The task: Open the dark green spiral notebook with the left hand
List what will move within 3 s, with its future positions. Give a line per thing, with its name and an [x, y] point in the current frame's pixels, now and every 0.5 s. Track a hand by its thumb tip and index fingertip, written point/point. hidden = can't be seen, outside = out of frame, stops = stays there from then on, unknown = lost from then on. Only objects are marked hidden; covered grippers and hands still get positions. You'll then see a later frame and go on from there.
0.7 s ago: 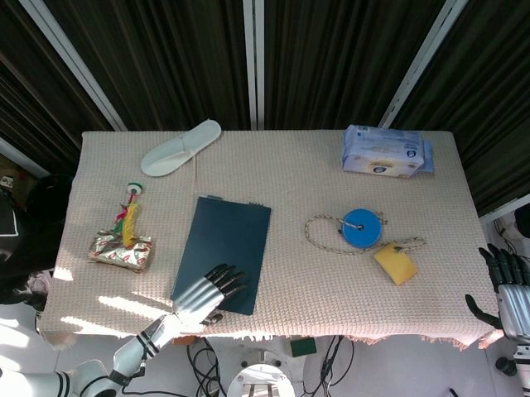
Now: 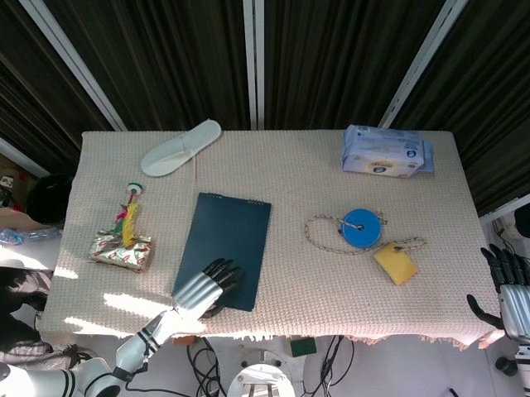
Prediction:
dark green spiral notebook: [224, 251] [224, 246] [220, 256] [215, 269] [211, 279] [230, 251] [234, 245]
left robot hand: [224, 307]/[238, 283] [212, 288]/[224, 263] [199, 290]/[210, 261] [207, 265]/[218, 240] [233, 206]/[241, 189] [266, 179]/[283, 146] [254, 193]/[266, 149]
right robot hand: [469, 296]/[482, 249] [468, 296]/[481, 249] [469, 296]/[482, 249] [470, 296]/[484, 249] [471, 295]/[485, 248] stops

